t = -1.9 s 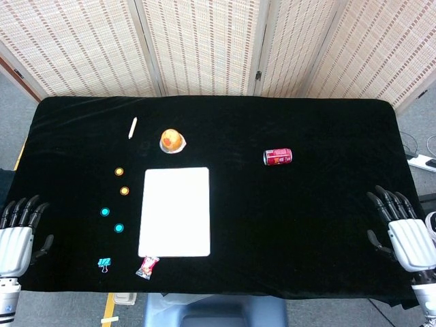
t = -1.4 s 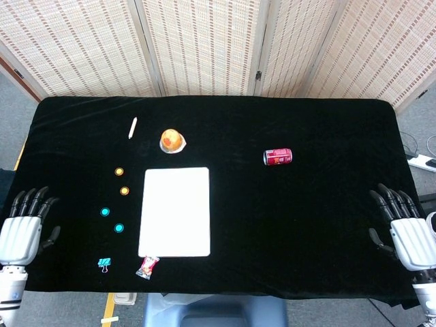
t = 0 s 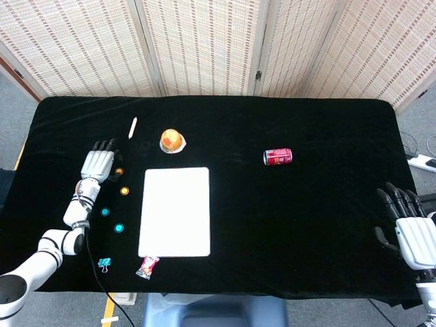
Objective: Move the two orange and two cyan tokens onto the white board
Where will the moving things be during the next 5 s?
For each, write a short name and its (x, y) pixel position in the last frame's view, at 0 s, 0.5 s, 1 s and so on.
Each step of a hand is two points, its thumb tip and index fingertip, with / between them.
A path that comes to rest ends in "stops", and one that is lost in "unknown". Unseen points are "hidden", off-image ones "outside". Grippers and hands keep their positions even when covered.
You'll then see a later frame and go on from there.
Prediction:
orange round token: (119, 172) (119, 172) (120, 172) (120, 172) (124, 172) (136, 175) (155, 188) (159, 193) stops
left robot hand: (120, 172)/(121, 159) (115, 178)/(117, 164) (117, 177)/(118, 165) (119, 177)/(120, 166) (122, 177)/(124, 166) (133, 179)/(136, 169) (151, 194)/(158, 179) (147, 201)/(156, 180) (130, 198)/(133, 184) (124, 198)/(127, 185) (123, 196)/(126, 185)

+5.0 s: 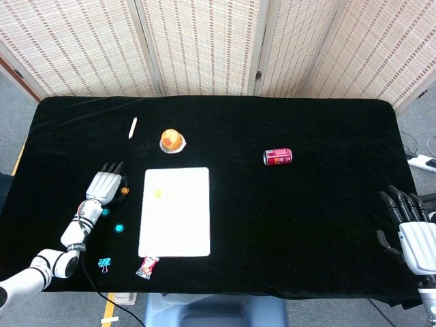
orange round token: (125, 191) (134, 189) (157, 190) (170, 192) (173, 193) stops
cyan round token: (105, 212) hidden (105, 212) (105, 212) (105, 212) hidden hidden (105, 212) (105, 212) (106, 211) (118, 209)
left robot hand: (123, 196)/(126, 185) (132, 194)/(135, 183) (155, 195)/(160, 184) (168, 196)/(173, 186) (171, 198)/(179, 184) (157, 196)/(164, 183) (126, 205)/(132, 192) (109, 214)/(114, 202) (105, 217)/(109, 205) (105, 217)/(108, 206) (117, 214)/(120, 203)

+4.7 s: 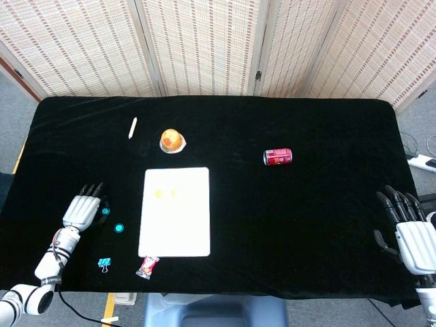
cyan round token: (106, 211) (126, 207) (144, 205) (155, 208) stops
cyan round token: (119, 228) (119, 228) (119, 228) hidden hidden (119, 228) (119, 228) (119, 228) (119, 227) (119, 226) (130, 220)
left robot hand: (105, 217)/(108, 206) (124, 212)/(128, 201) (143, 211)/(148, 200) (153, 214)/(159, 203) (154, 216)/(162, 201) (135, 221)/(143, 207) (120, 231)/(127, 217) (118, 234)/(125, 221) (118, 233)/(123, 221) (117, 232)/(122, 221) (129, 226)/(134, 215)

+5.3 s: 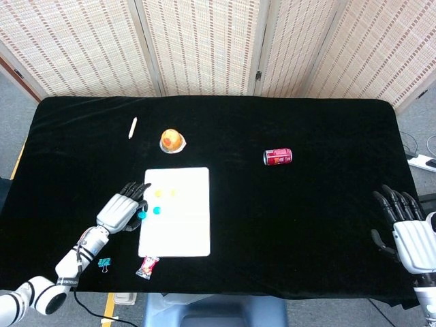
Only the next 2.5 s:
cyan round token: (142, 215) (163, 210) (173, 211) stops
left robot hand: (140, 221)/(146, 210) (162, 216)/(168, 205) (171, 216)/(177, 205) (161, 208)/(168, 192) (131, 197)/(138, 174) (74, 201)/(73, 176)

